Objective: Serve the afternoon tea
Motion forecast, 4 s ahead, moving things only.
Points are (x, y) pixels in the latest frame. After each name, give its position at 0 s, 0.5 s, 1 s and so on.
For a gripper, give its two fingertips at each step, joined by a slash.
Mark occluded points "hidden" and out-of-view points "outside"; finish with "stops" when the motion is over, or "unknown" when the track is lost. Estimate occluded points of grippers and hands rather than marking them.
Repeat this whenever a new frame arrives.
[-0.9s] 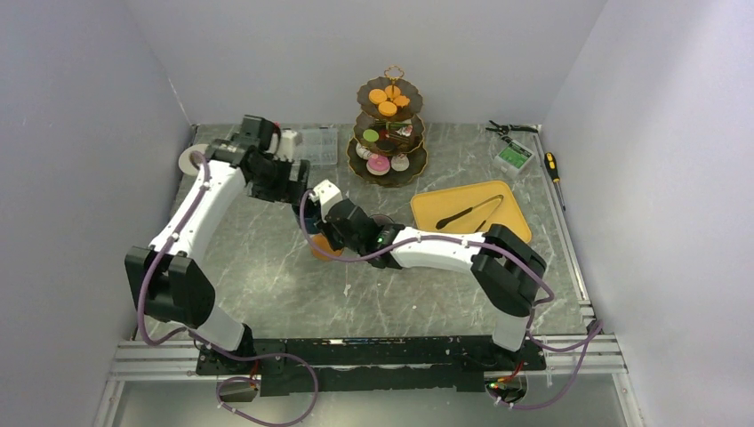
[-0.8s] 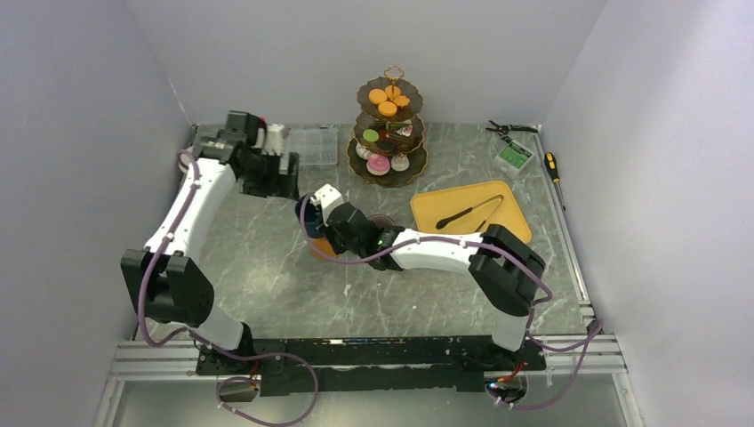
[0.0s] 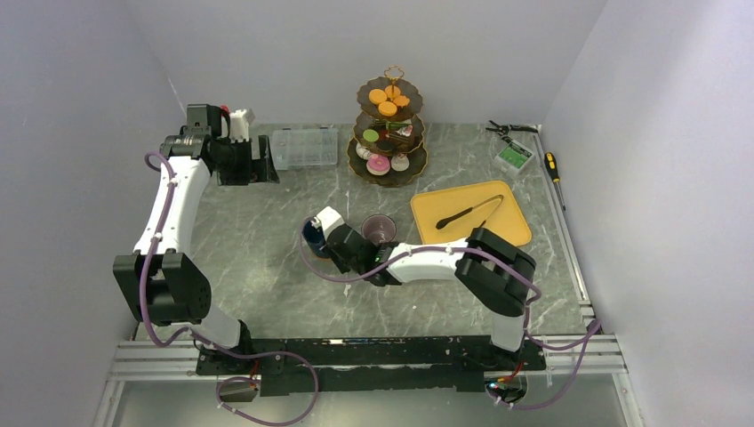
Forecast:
robot's left gripper: (248, 182)/(278, 180) (246, 185)/(277, 183) (245, 185)/(275, 184) (244, 200)/(272, 200) (253, 227)/(280, 229) (243, 208)/(272, 209) (243, 215)/(272, 216) (241, 210)/(269, 210) (240, 210)/(269, 210)
robot's right gripper: (334, 254)/(337, 251) (333, 263)/(345, 253) (327, 245)/(356, 224) (451, 186)/(484, 192) (515, 213)/(546, 232) (503, 209)/(534, 225) (489, 207)/(521, 218) stops

